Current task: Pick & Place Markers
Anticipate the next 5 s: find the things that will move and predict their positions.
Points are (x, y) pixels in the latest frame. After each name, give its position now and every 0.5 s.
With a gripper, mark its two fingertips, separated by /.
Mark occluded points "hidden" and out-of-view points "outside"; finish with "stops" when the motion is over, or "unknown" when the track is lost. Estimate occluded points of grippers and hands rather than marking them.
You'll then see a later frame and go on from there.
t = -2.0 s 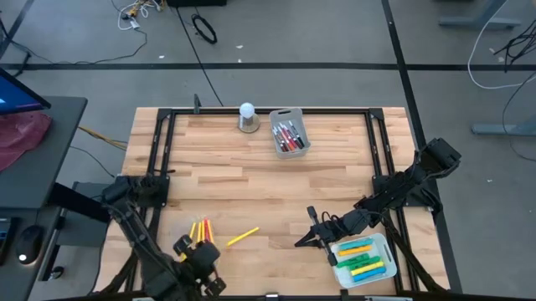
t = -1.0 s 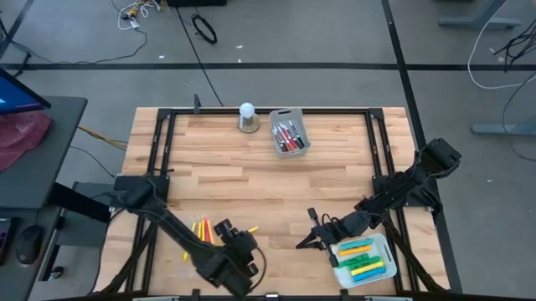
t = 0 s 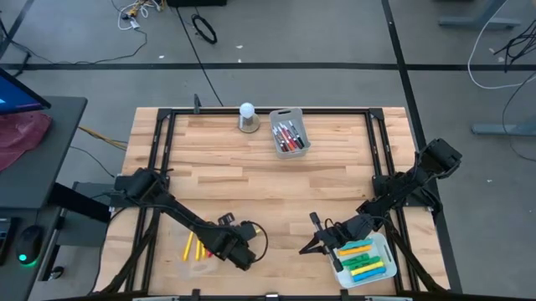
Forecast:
yellow marker: (244, 237) (245, 238) (235, 237) (199, 229) hidden hidden (193, 242) (190, 241) (177, 241) stops
clear plastic tray with markers: (198, 247) (198, 247) (198, 247) (198, 247) (198, 247) (198, 247) (198, 247) (194, 246) (180, 245) stops
robot's left gripper: (239, 237)/(241, 241) (243, 238)/(244, 240) (244, 242)/(245, 243) (190, 248)/(191, 250) (190, 237)/(193, 238) (191, 230)/(198, 234) (244, 260)/(248, 264) (217, 251)/(217, 251) (200, 254)/(200, 254) (245, 242)/(245, 242) (299, 222)/(299, 222)
robot's right gripper: (300, 254)/(300, 254) (300, 254)/(300, 254) (300, 254)/(300, 254) (300, 254)/(300, 254) (300, 254)/(300, 254) (300, 254)/(300, 254) (300, 254)/(300, 254) (300, 254)/(300, 254) (300, 254)/(300, 253) (312, 248)/(312, 248) (337, 238)/(337, 238)

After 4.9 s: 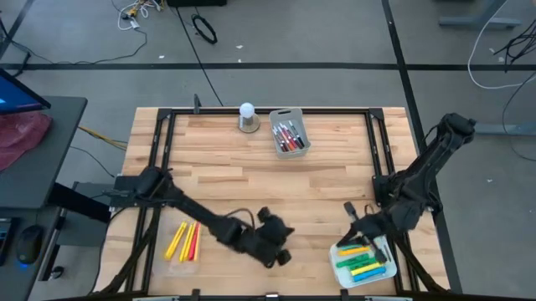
robot's left gripper: (293, 230)/(293, 230) (286, 184)/(286, 184) (248, 168)/(248, 168) (242, 167)/(242, 167) (241, 166)/(242, 167) (230, 164)/(230, 164) (213, 172)/(213, 172) (210, 176)/(210, 176) stops
robot's right gripper: (336, 247)/(336, 247) (335, 192)/(335, 192) (340, 165)/(340, 165) (334, 174)/(334, 174) stops

